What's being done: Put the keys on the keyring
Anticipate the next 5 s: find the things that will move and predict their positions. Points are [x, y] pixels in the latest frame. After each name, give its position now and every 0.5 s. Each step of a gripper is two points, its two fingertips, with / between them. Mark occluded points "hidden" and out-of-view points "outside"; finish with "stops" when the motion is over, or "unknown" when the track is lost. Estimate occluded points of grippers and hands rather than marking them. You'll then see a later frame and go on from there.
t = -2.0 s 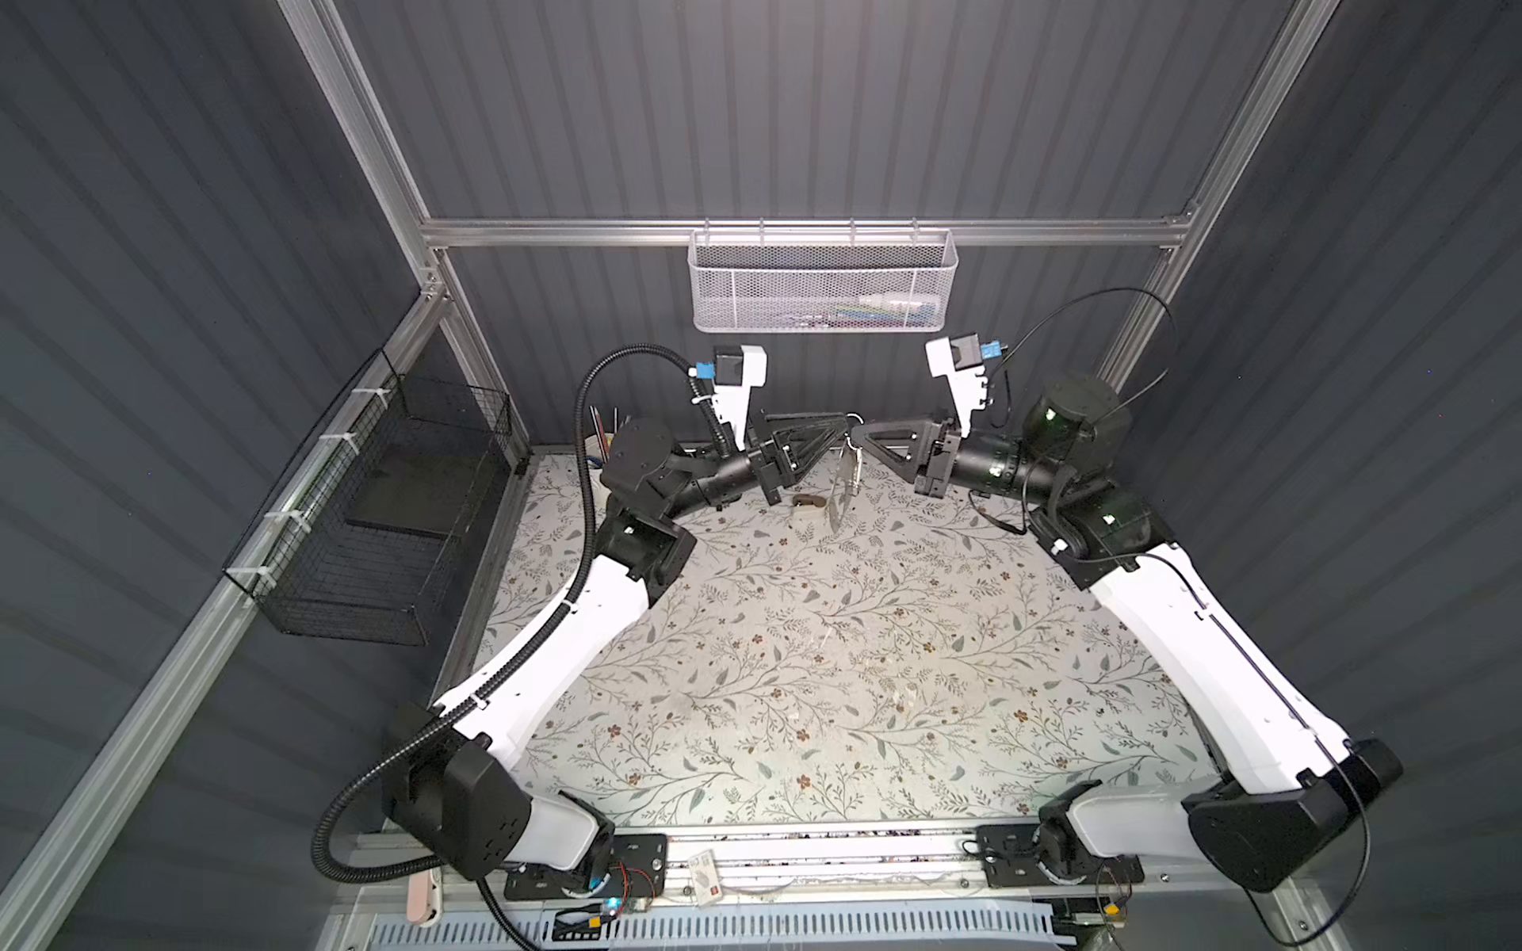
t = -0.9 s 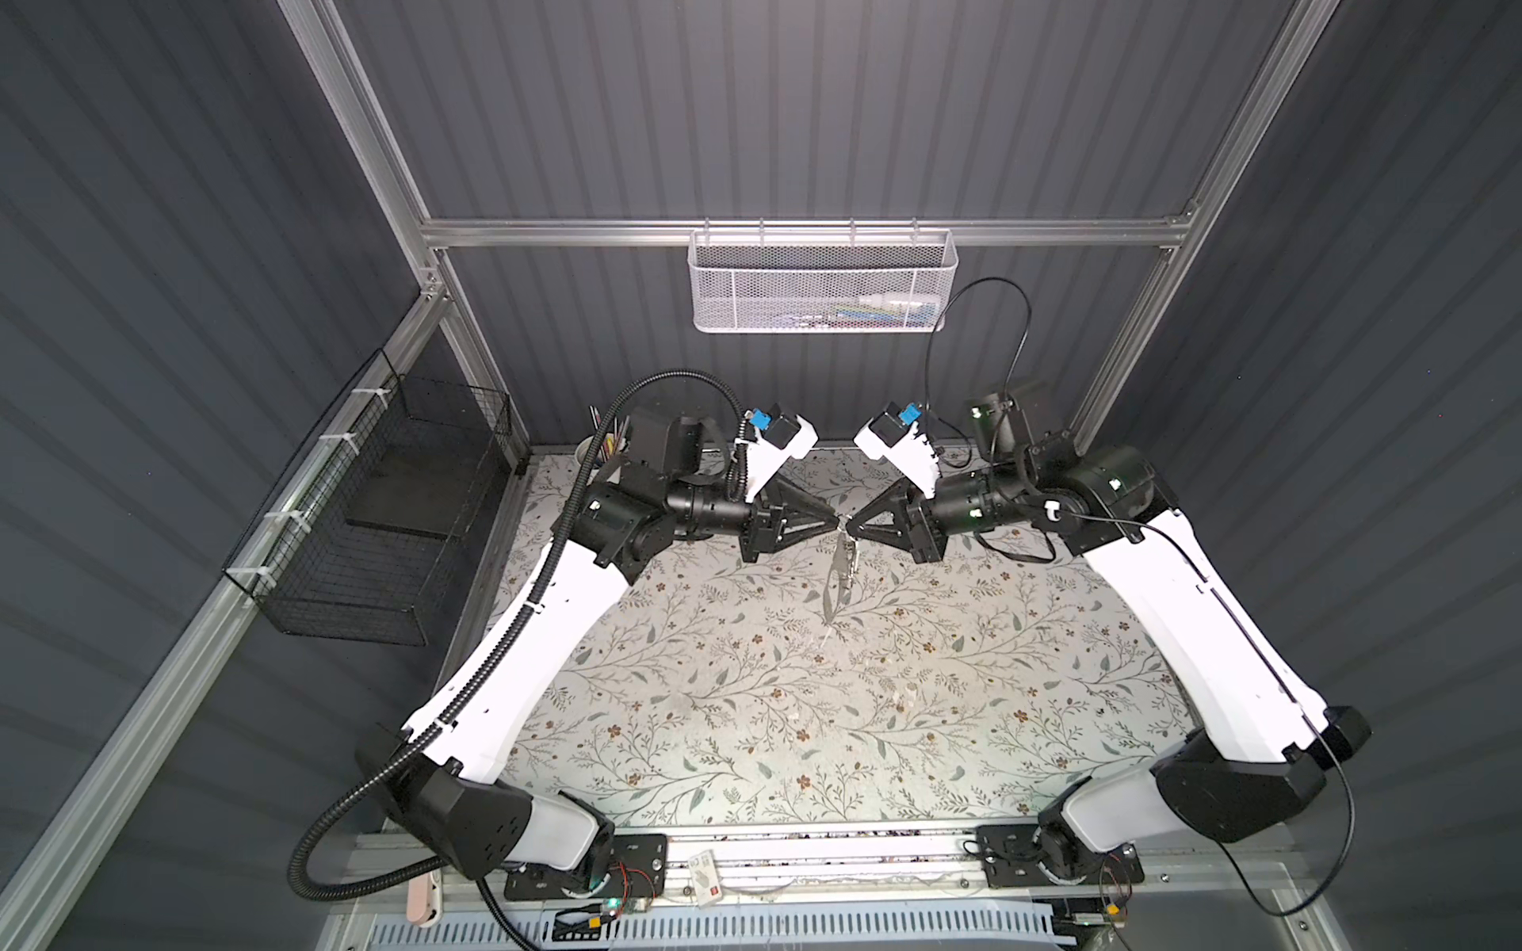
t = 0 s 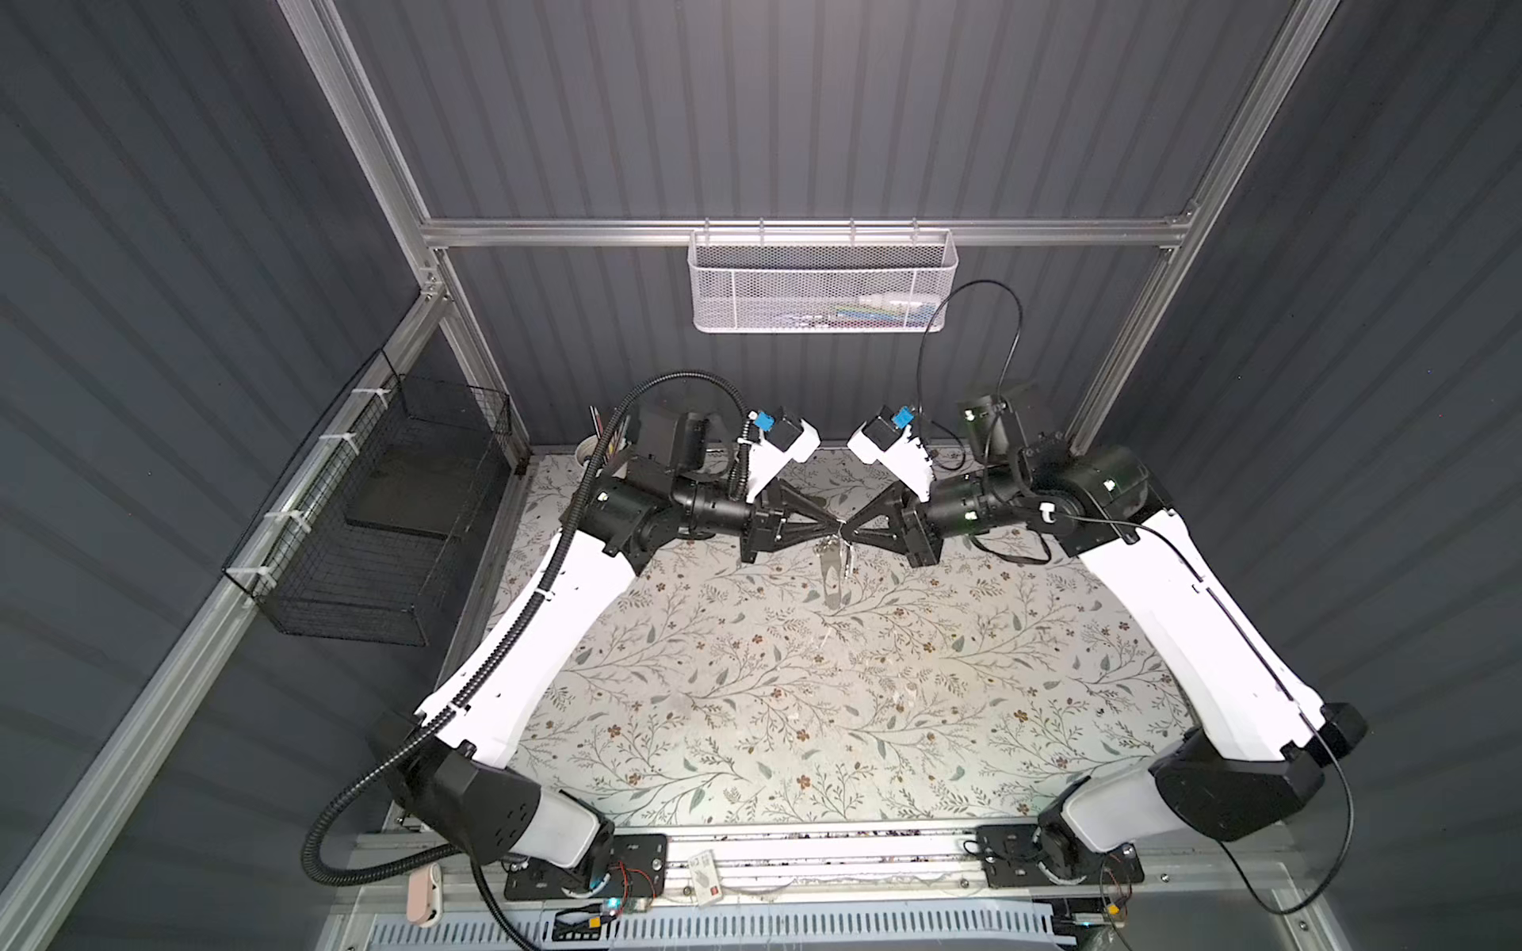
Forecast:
grey metal keyring plate with keys: [835, 573] [835, 563] [844, 535] [844, 501] [842, 492] [837, 497] [835, 495] [838, 488] [831, 481] [852, 484] [870, 487]
robot's left gripper: [838, 526]/[838, 528] [839, 528]/[840, 529] [836, 488]/[837, 489] [839, 446]/[840, 447] stops
robot's right gripper: [842, 534]/[843, 533] [842, 537]/[845, 530] [879, 501]/[889, 491] [872, 440]/[874, 437] [862, 435]/[863, 433] [859, 441]/[860, 439] [857, 444]/[857, 443] [855, 448]/[856, 448] [847, 445]/[847, 444] [850, 448]/[851, 446] [861, 440]/[864, 435]

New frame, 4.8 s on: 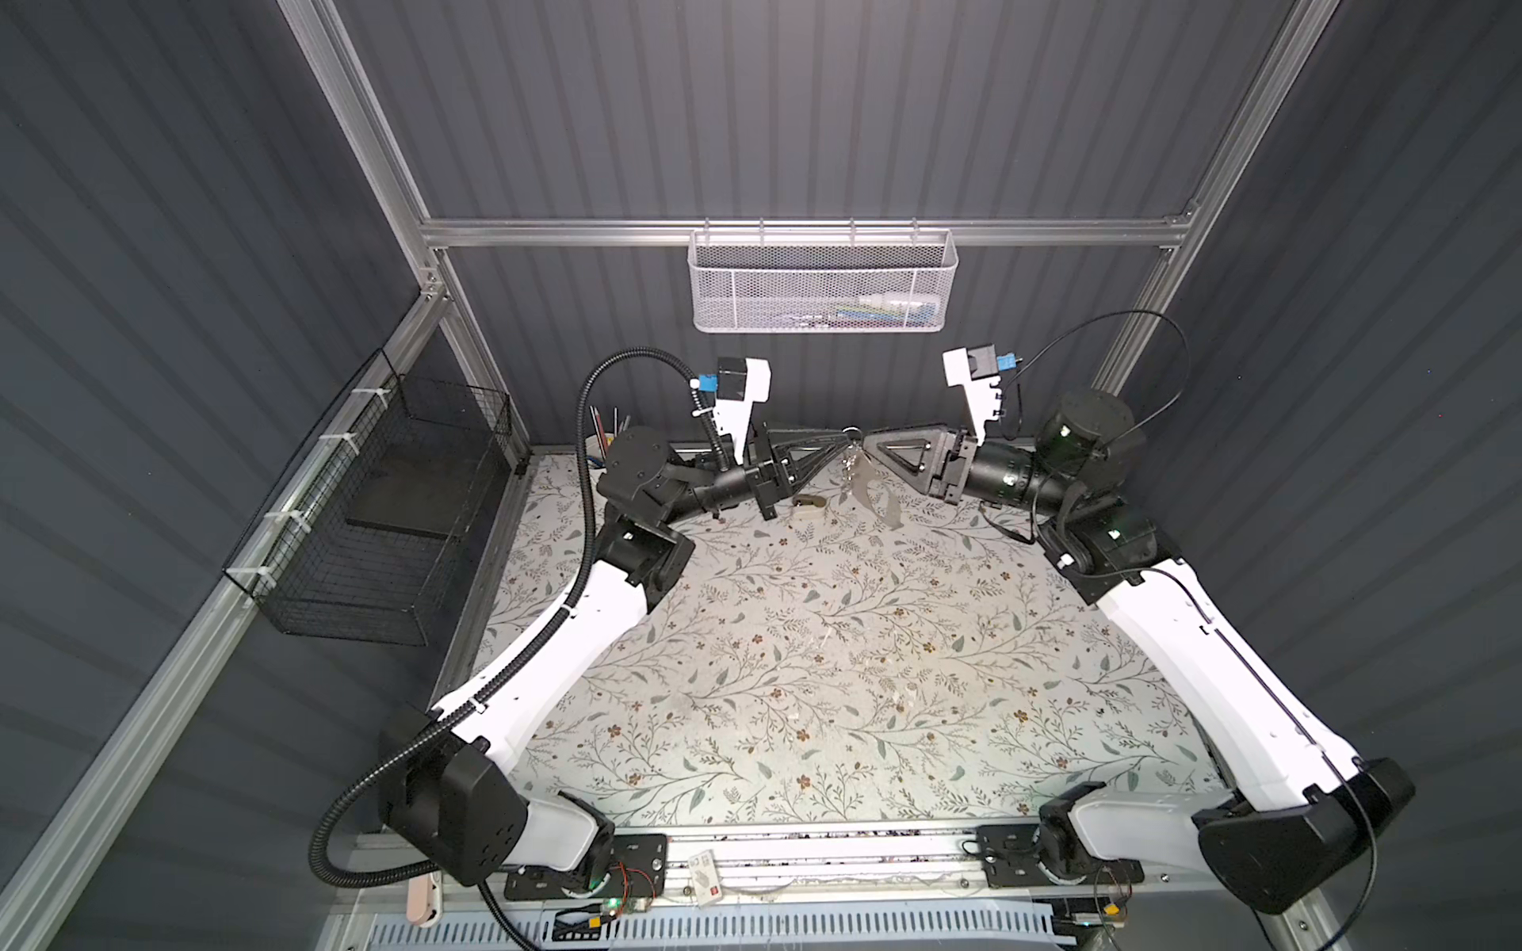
grey metal keyring plate with keys: [875, 487] [863, 487] [857, 495] [856, 495] [849, 498] [849, 515] [849, 542] [849, 561] stops
robot's left gripper: [847, 437]/[847, 438] [847, 437]/[847, 438] [847, 437]/[847, 438] [849, 436]/[850, 437] [852, 437]/[852, 437] [852, 442]/[856, 452] [841, 485]/[845, 496] [840, 497]/[844, 509] [843, 502]/[846, 511] [847, 512]/[848, 515] [853, 517]/[853, 517]
robot's right gripper: [864, 441]/[867, 438] [854, 442]/[856, 438] [852, 441]/[852, 441] [853, 441]/[854, 441] [854, 439]/[854, 439] [864, 458]/[865, 458] [867, 497]/[868, 496] [857, 513]/[857, 513] stops

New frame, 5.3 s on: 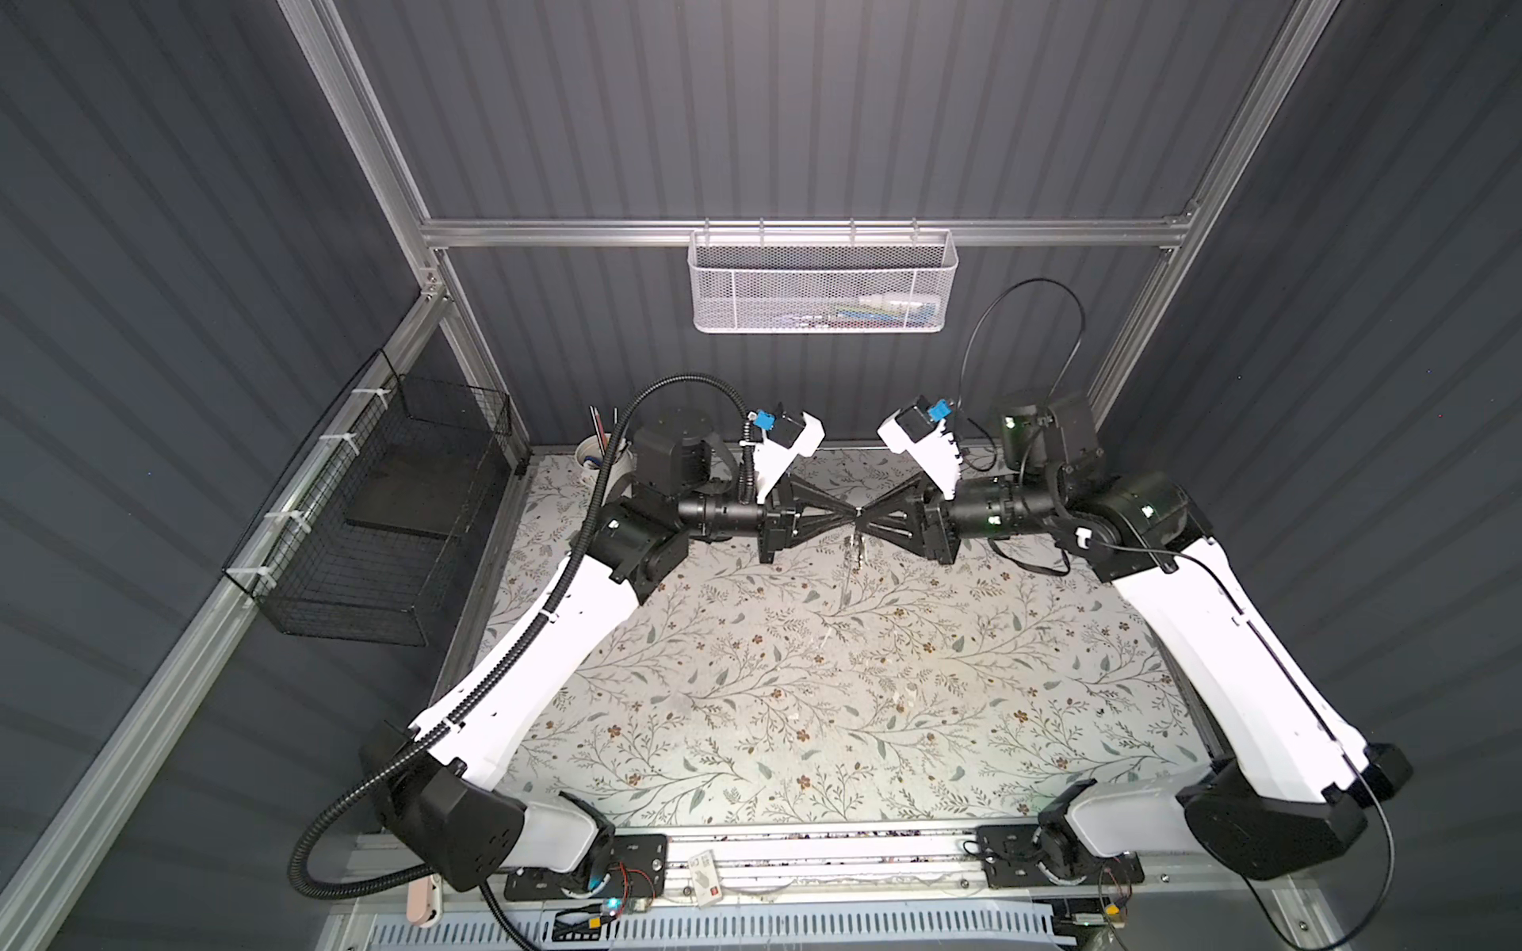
grey metal keyring plate with keys: [854, 561] [851, 511] [844, 499] [847, 501] [850, 503] [851, 504] [851, 509] [851, 516] [863, 521] stops
robot's left gripper: [854, 513]/[855, 514] [855, 456]/[855, 456] [855, 443]/[856, 444] [857, 444]/[858, 445] [860, 446]/[860, 447] [861, 445]/[861, 446] [862, 449]/[862, 449] [865, 459]/[865, 460] [860, 464]/[861, 465] [859, 465]/[860, 466] [862, 477]/[862, 478]
robot's right gripper: [857, 523]/[863, 514] [885, 479]/[892, 473] [858, 485]/[869, 472] [848, 477]/[867, 461] [860, 469]/[873, 459] [860, 479]/[873, 469] [864, 482]/[866, 481] [859, 489]/[861, 487] [871, 494]/[873, 493] [875, 495]/[877, 494] [883, 492]/[885, 491]

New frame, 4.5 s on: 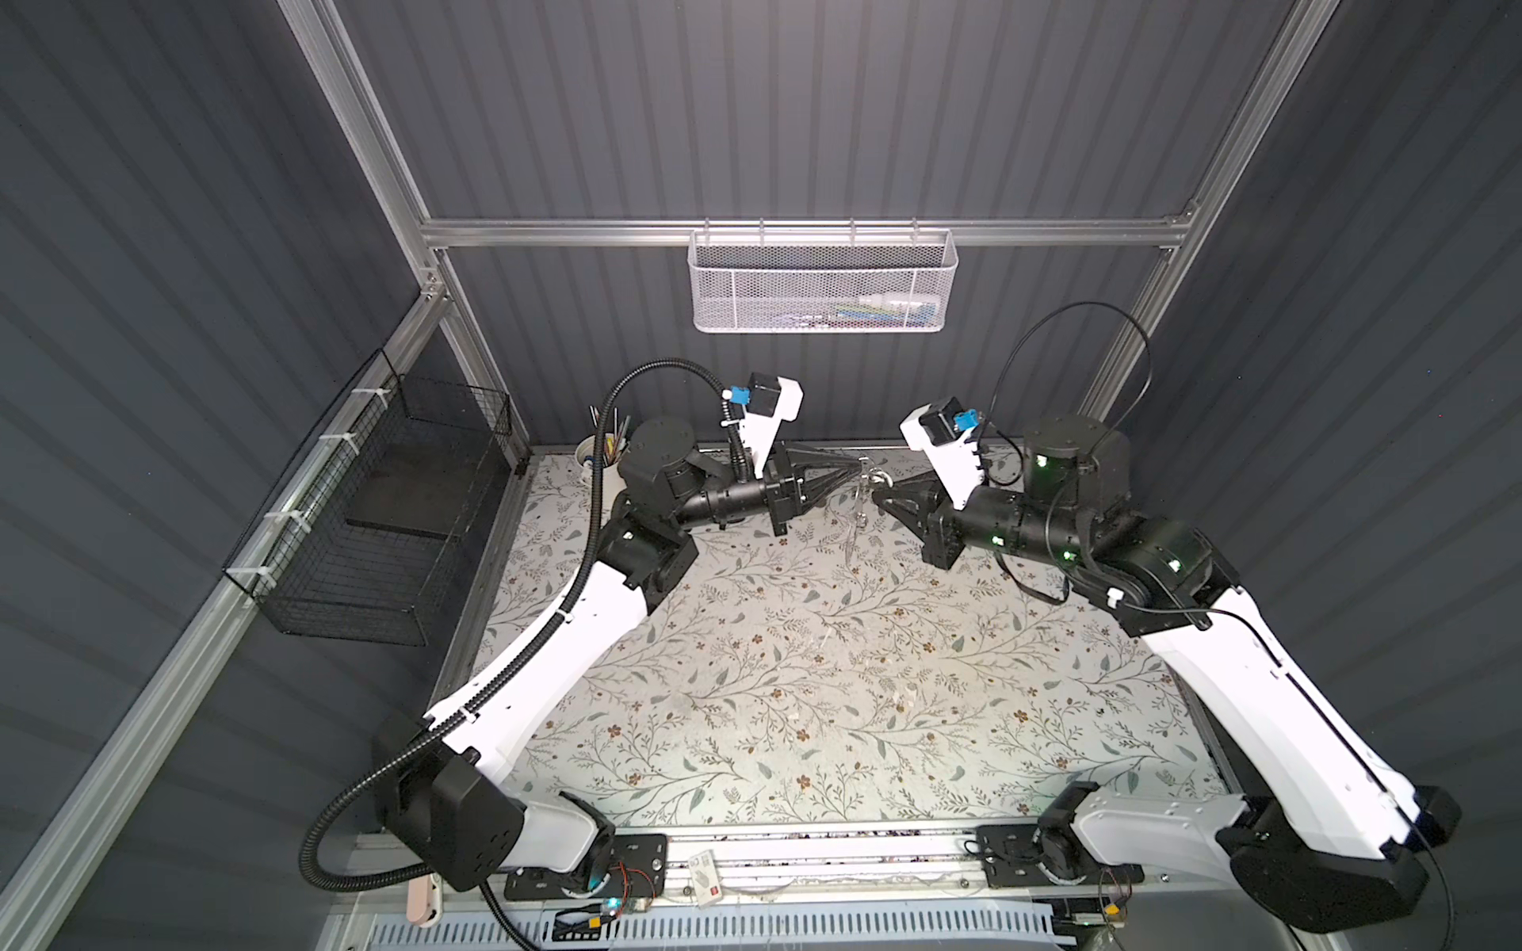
grey metal keyring plate with keys: [863, 521] [864, 525] [865, 530] [864, 533] [861, 533] [859, 533] [879, 520] [834, 544] [797, 541] [790, 552] [804, 581]
robot's left gripper: [859, 465]/[860, 466] [862, 477]/[862, 478] [861, 480]/[861, 481] [861, 487]/[861, 488] [862, 481]/[862, 482] [861, 479]/[861, 480] [822, 447]/[850, 486] [755, 442]/[810, 480] [688, 449]/[756, 482] [679, 461]/[748, 490] [692, 467]/[759, 496]
robot's right gripper: [875, 495]/[877, 494] [883, 492]/[885, 491] [886, 495]/[888, 493] [897, 499]/[899, 496] [895, 487]/[897, 485] [885, 481]/[887, 478] [901, 492]/[903, 489] [857, 523]/[860, 520] [792, 498]/[795, 496] [806, 547]/[809, 545] [835, 599]/[839, 597]

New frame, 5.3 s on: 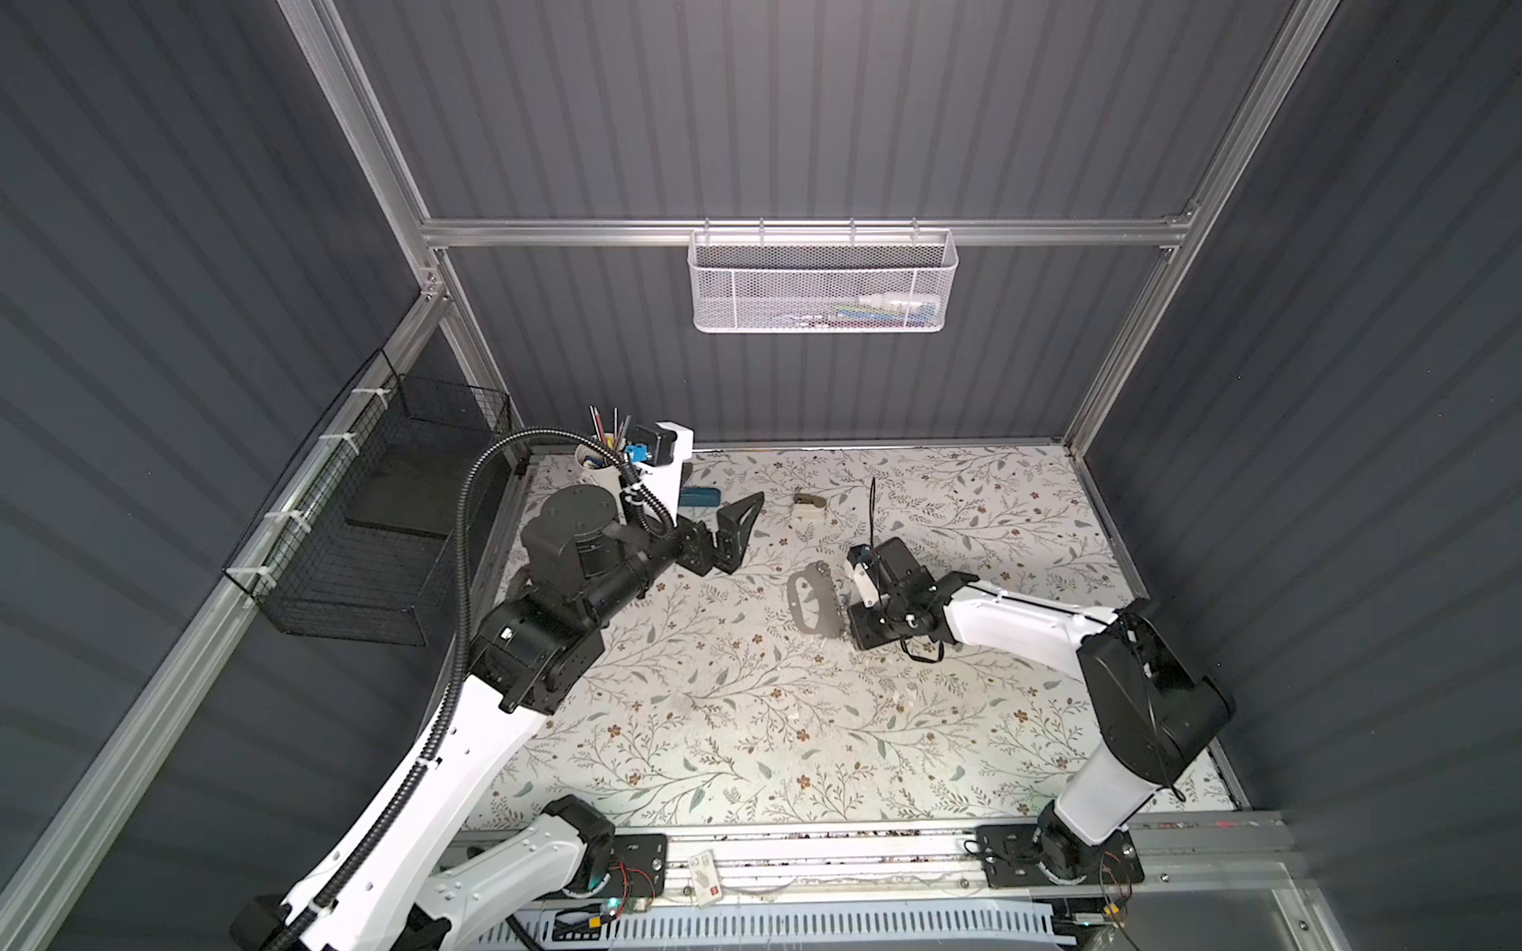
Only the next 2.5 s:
robot's left gripper: [694, 469]/[760, 497] [692, 476]/[759, 502] [640, 541]/[705, 541] [574, 585]/[631, 576] stops
robot's right gripper: [854, 628]/[859, 626] [876, 648]/[896, 648] [951, 582]/[1007, 595] [1021, 584]/[1087, 604] [991, 567]/[1053, 574] [996, 560]/[1055, 567]

